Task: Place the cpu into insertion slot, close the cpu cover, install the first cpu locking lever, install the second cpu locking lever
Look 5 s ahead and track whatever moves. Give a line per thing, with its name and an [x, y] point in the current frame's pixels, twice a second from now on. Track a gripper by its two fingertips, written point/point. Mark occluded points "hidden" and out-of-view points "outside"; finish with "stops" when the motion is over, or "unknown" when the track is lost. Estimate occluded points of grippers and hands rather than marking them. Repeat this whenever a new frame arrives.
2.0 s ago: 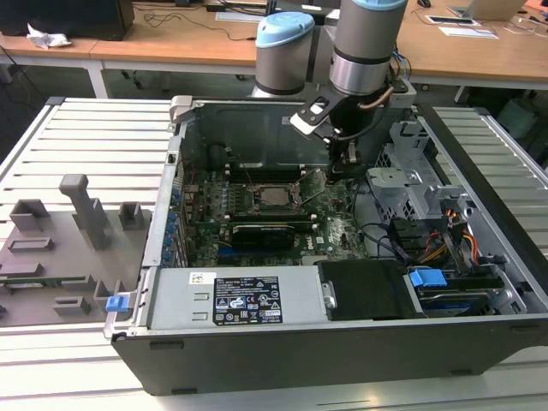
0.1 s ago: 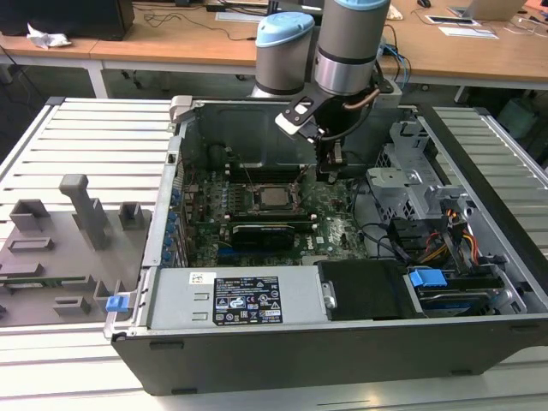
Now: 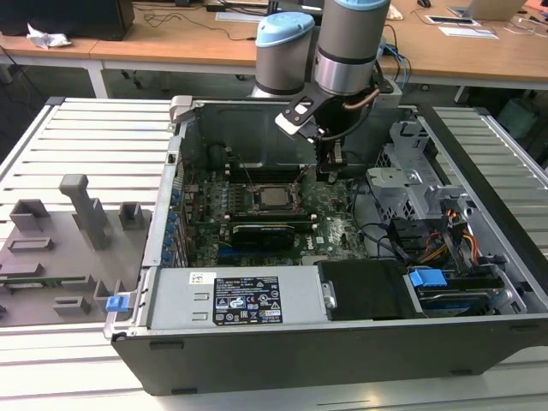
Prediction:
metal cpu socket cover: [305, 184] [302, 183] [299, 183] [296, 182] [287, 188] [277, 195] stops
gripper: [321, 180]/[321, 180] [317, 180]/[317, 180] [314, 180]/[314, 180] [311, 180]/[311, 180] [305, 181]/[305, 181] [301, 182]/[301, 181] [284, 188]/[284, 188] [276, 192]/[276, 191] [270, 194]/[270, 193] stops

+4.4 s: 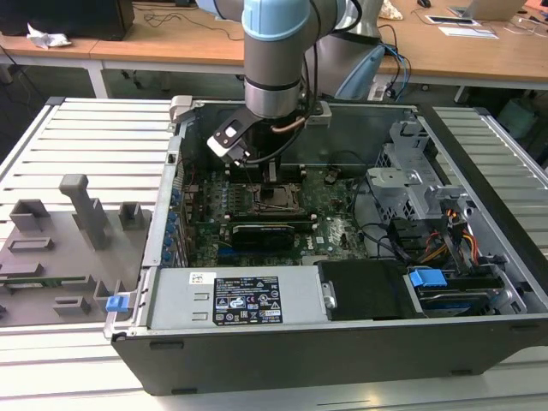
gripper: [267, 196]/[267, 195] [266, 197]/[266, 196] [268, 195]/[268, 195] [273, 195]/[273, 195] [276, 195]/[276, 195] [276, 195]/[276, 195] [277, 194]/[277, 193] [277, 194]/[277, 193] [277, 194]/[277, 193] [277, 191]/[277, 191] [278, 185]/[277, 185]

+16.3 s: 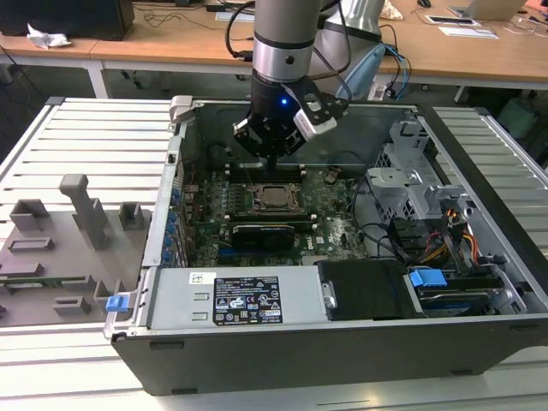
metal cpu locking lever: [248, 176] [248, 176] [248, 176] [248, 176] [248, 176] [248, 176] [249, 176] [255, 176] [260, 176] [265, 177] [271, 177]
gripper: [269, 173]/[269, 173] [260, 172]/[260, 172] [253, 172]/[253, 172] [243, 172]/[243, 172] [237, 171]/[237, 171] [236, 167]/[235, 167] [234, 165]/[233, 165] [239, 165]/[238, 165] [248, 165]/[248, 165] [257, 166]/[257, 166] [267, 166]/[266, 166]

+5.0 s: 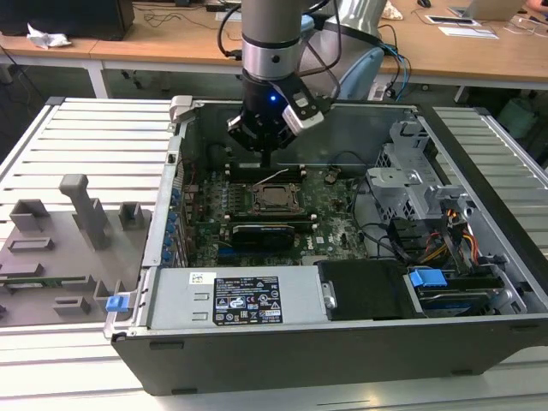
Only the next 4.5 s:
gripper: [267, 166]/[266, 166] [272, 165]/[272, 165] [273, 169]/[272, 169] [274, 171]/[273, 171] [274, 171]/[273, 171] [274, 171]/[273, 171] [274, 171]/[273, 171] [275, 171]/[274, 171] [280, 173]/[280, 173] [282, 174]/[282, 174]

